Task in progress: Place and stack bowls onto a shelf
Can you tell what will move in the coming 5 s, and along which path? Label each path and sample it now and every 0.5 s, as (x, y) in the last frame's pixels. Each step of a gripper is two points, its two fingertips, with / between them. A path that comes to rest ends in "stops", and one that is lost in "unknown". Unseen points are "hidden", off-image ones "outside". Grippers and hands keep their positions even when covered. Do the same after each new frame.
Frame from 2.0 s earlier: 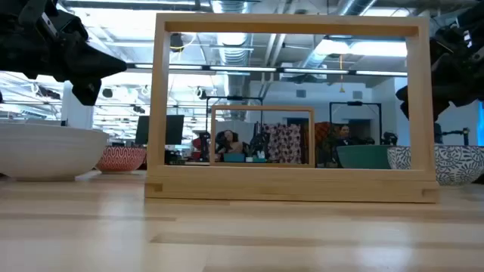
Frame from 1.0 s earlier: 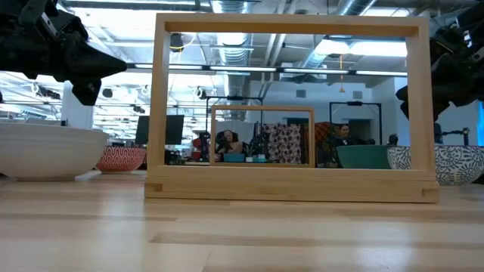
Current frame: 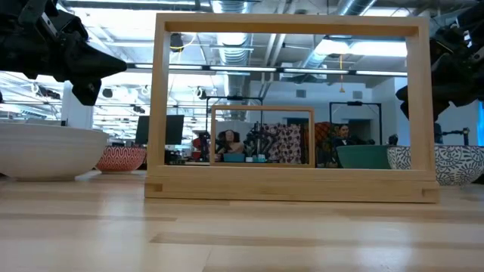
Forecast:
robot's left gripper: (124, 67)/(124, 67) (124, 67)/(124, 67) (124, 67)/(124, 67) (124, 67)/(124, 67) (124, 67)/(124, 67) (124, 67)/(124, 67) (128, 30)/(128, 30) (152, 34)/(155, 26) (131, 106)/(143, 103) (125, 132)/(139, 134) (165, 90)/(179, 84)

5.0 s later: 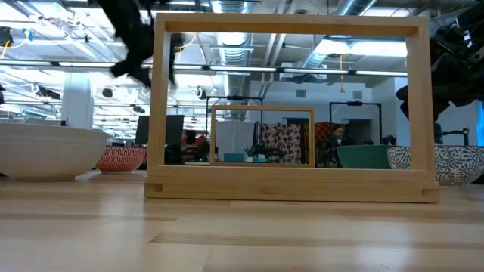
blue patterned bowl with yellow interior: hidden hidden hidden hidden hidden hidden hidden hidden hidden (274, 78) (268, 143)
robot's left gripper: (165, 90)/(179, 84) (190, 33)/(200, 17) (190, 30)/(200, 14) (190, 32)/(199, 16) (190, 32)/(199, 15) (190, 32)/(199, 15) (190, 32)/(199, 15) (190, 32)/(199, 15) (191, 30)/(200, 14) (198, 8)/outside (198, 3)/outside
robot's right gripper: (399, 99)/(397, 101) outside outside outside outside outside outside outside outside (301, 75)/(302, 76) (287, 151)/(289, 152)

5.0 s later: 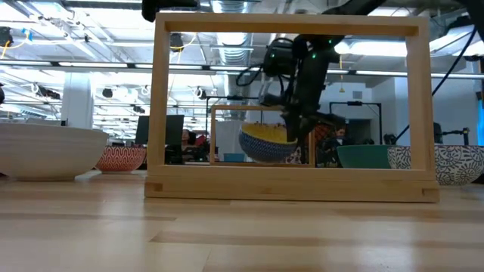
blue patterned bowl with yellow interior: (268, 143) (259, 153) (258, 159) stops
robot's left gripper: (198, 3)/outside (199, 1)/outside (199, 1)/outside (199, 2)/outside (197, 3)/outside (199, 2)/outside outside (166, 45)/(177, 32) (125, 111)/(138, 109) (117, 140)/(128, 143) (118, 155)/(128, 160)
robot's right gripper: (287, 151)/(289, 152) (280, 163)/(282, 164) (273, 160)/(283, 164) (278, 136)/(286, 139) (326, 96)/(332, 100) outside/(319, 12) outside/(311, 3) outside/(310, 3) outside/(311, 4) (313, 2)/(314, 15) (312, 4)/(313, 17)

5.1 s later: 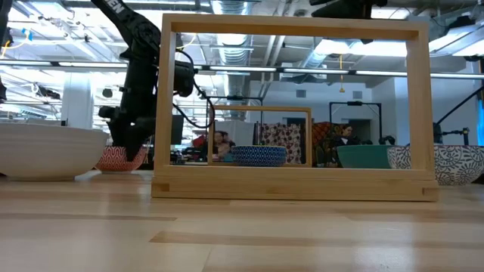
red patterned bowl: (119, 159) (114, 153) (118, 121) (149, 77) (216, 94) (255, 124) (256, 132) (257, 138) (256, 147) stops
robot's left gripper: (121, 155)/(128, 159) (125, 157)/(125, 157) (130, 110)/(130, 110) (150, 66)/(150, 66) (223, 91)/(223, 91) (259, 124)/(259, 124) (262, 130)/(262, 130) (257, 147)/(257, 147) (257, 148)/(257, 149) (260, 139)/(260, 140) (258, 127)/(259, 129)
robot's right gripper: (310, 5)/(311, 17) (302, 11)/(304, 23) outside outside outside outside outside outside outside outside outside

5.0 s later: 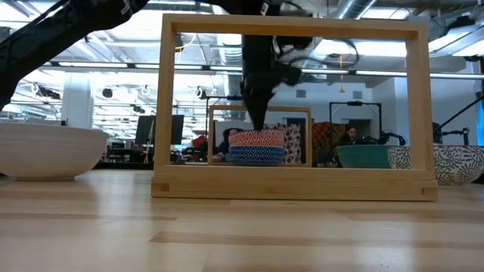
robot's left gripper: (258, 127)/(259, 129) (297, 89)/(298, 89) (306, 81)/(306, 81) (282, 92)/(282, 92) (277, 110)/(277, 110) (276, 120)/(276, 120) (283, 108)/(283, 108) (275, 125)/(275, 125) (278, 127)/(278, 127) (281, 120)/(281, 120) (243, 18)/(243, 18)

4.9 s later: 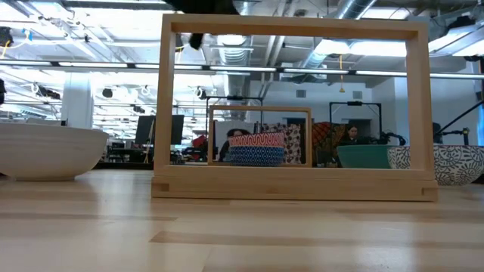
black and white patterned bowl: (438, 165) (438, 165) (438, 165) (438, 165) (438, 165) (436, 165) (429, 165) (414, 138) (376, 119) (326, 119) (276, 119)
robot's left gripper: (252, 32)/(252, 32) (207, 4)/(207, 4) (207, 12)/(207, 12) (207, 14)/(207, 14) (207, 13)/(207, 13) (207, 12)/(207, 12) (207, 11)/(207, 11) outside outside stops
robot's right gripper: outside (370, 56)/(376, 62) (447, 113)/(463, 116) (470, 131)/outside (472, 147)/outside (465, 157)/outside (471, 166)/(477, 165) (454, 142)/(458, 142) (386, 106)/(388, 107) (294, 89)/(296, 90) (275, 122)/(277, 123)

